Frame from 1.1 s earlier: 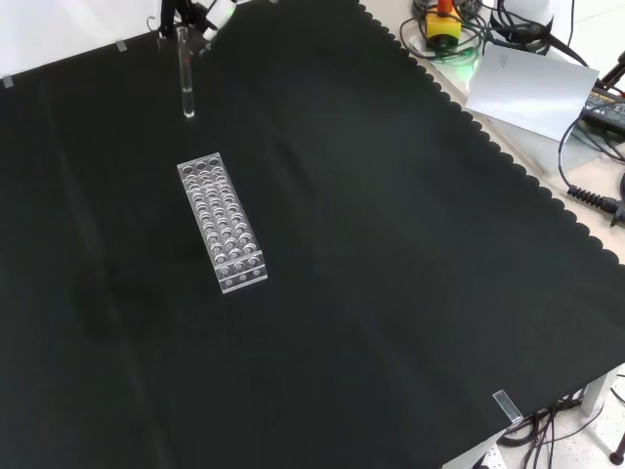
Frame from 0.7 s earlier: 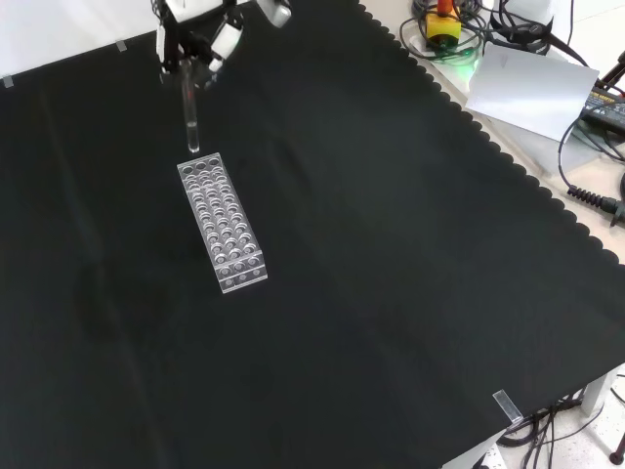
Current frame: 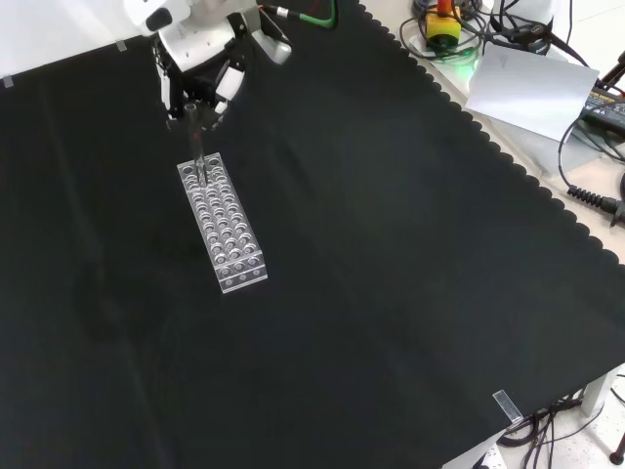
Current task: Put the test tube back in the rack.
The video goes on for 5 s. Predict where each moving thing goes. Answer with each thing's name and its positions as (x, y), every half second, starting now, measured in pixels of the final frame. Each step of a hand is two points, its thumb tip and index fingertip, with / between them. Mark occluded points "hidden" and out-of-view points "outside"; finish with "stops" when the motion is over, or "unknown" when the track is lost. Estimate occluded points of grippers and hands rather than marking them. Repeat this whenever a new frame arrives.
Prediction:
clear glass test tube: (196, 145) (193, 158) (195, 159) (197, 164) (196, 167) (191, 169) (189, 172) (191, 175) (194, 178) (196, 184) (199, 191)
black and white robot hand: (206, 121)/(176, 121) (203, 139)/(173, 140) (203, 141)/(174, 143) (204, 148)/(175, 150) (203, 152)/(175, 155) (197, 153)/(169, 157) (195, 155)/(168, 161) (198, 159)/(171, 164) (202, 163)/(174, 168) (203, 170)/(177, 175) (206, 177)/(184, 182)

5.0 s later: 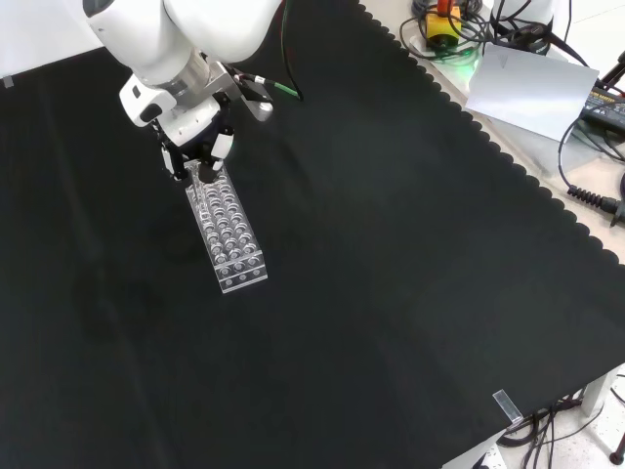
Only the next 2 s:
black and white robot hand: (206, 177)/(184, 182) (210, 185)/(189, 190) (214, 190)/(199, 193) (212, 184)/(192, 190) (207, 169)/(183, 176)

